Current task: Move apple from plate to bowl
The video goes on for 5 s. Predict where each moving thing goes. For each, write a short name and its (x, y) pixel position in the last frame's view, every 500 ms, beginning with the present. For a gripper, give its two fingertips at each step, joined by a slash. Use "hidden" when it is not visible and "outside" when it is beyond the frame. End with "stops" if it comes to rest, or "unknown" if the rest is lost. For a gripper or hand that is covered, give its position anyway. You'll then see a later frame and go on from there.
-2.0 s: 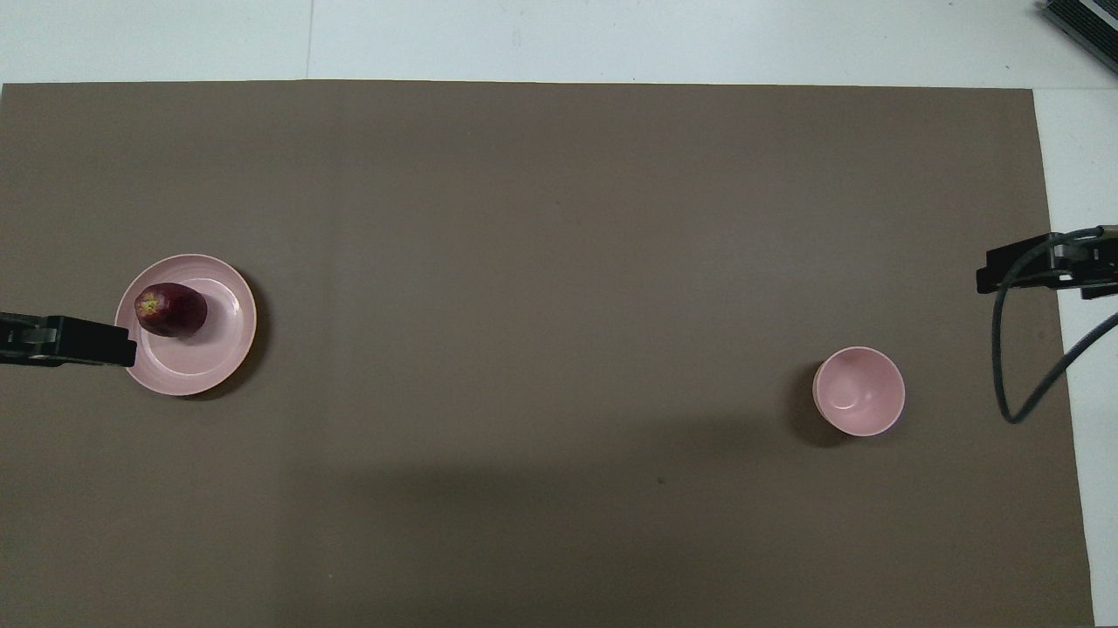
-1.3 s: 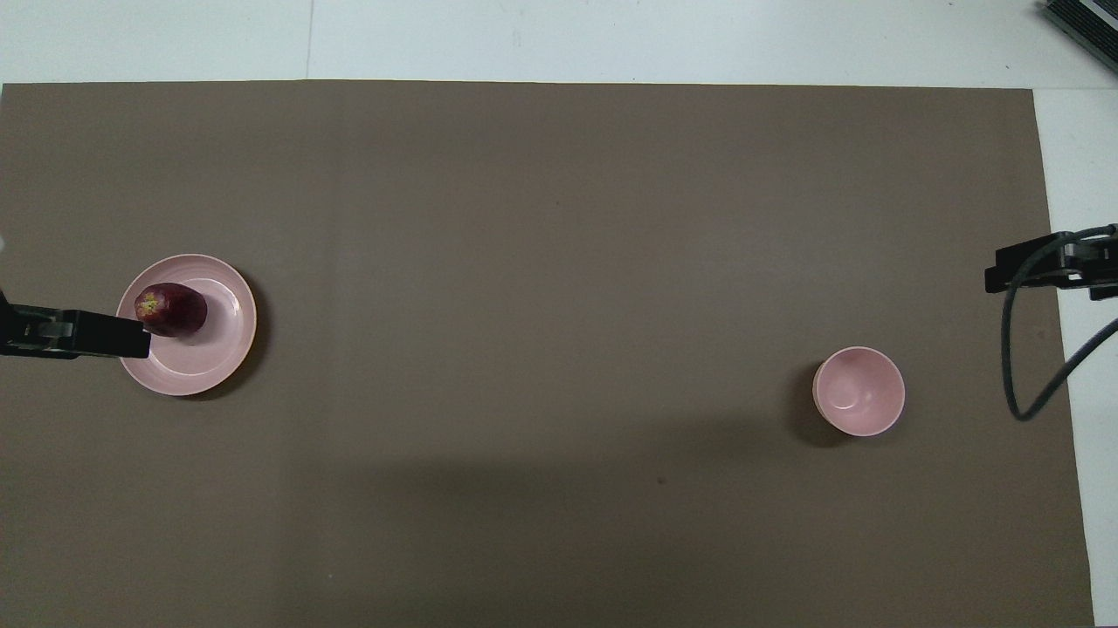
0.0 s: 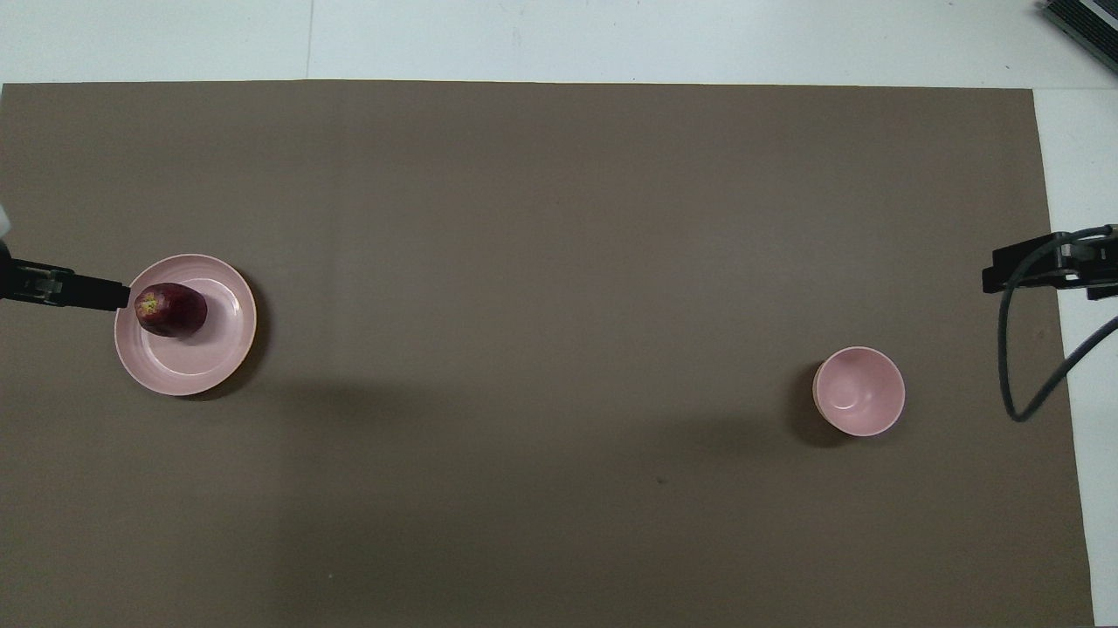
dark red apple: (171, 309) (171, 309) (171, 309) (171, 309) (171, 309) (176, 310) (177, 302) (177, 277) (233, 270) (329, 292) (404, 313)
robot's left gripper: (118, 295)/(34, 281) (138, 281)/(64, 265) (186, 303)/(123, 290) (181, 305)/(119, 292) (196, 318)/(136, 305) (201, 319)/(145, 307) (200, 314)/(158, 305) (195, 284)/(151, 272) (263, 275)/(221, 269) (349, 292)/(311, 293) (431, 325)/(389, 328)
robot's right gripper: (1089, 287)/(991, 281) (1089, 287)/(991, 281) (1089, 287)/(991, 281) (1089, 287)/(991, 281) (1089, 287)/(991, 281) (1089, 287)/(991, 281) (1089, 287)/(991, 281) (1088, 288)/(990, 282) (1026, 326)/(936, 321) (852, 331)/(783, 299) (661, 315)/(622, 250)

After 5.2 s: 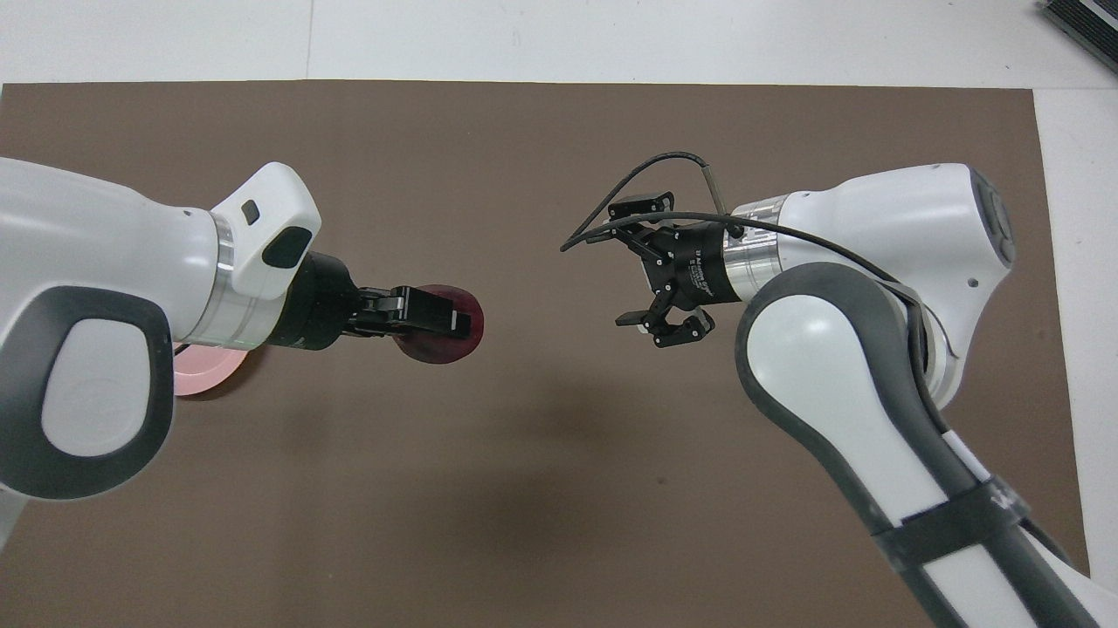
dark red apple: (438, 323) (482, 314) (508, 317) (515, 316) (524, 309) (588, 296) (723, 314) (849, 337) (862, 387) (854, 390) (849, 392)
robot's left gripper: (463, 322)/(420, 326) (506, 311)/(463, 317) (534, 313)/(489, 320) (538, 310)/(493, 319) (541, 297)/(478, 317) (428, 295)/(350, 306) (263, 289)/(172, 287) (122, 299)/(20, 292) (122, 313)/(20, 306) stops
robot's right gripper: (619, 317)/(591, 243) (567, 339)/(549, 259) (539, 352)/(523, 271) (520, 350)/(508, 285) (520, 346)/(508, 284) (591, 319)/(578, 262) (704, 307)/(681, 256) (867, 350)/(831, 311) (889, 404)/(852, 371) (904, 390)/(852, 348) (996, 330)/(921, 308)

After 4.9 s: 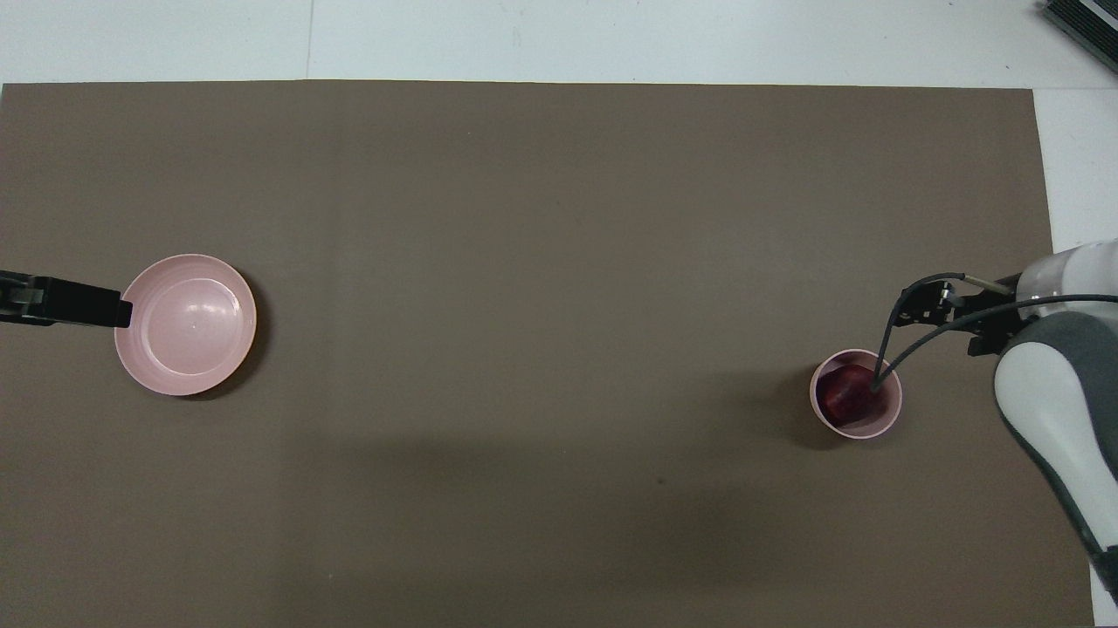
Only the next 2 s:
robot's right gripper: (965, 347)/(896, 320) (1064, 298)/(973, 286) (1100, 279)/(998, 277) (1084, 289)/(985, 288) (1076, 296)/(977, 296)

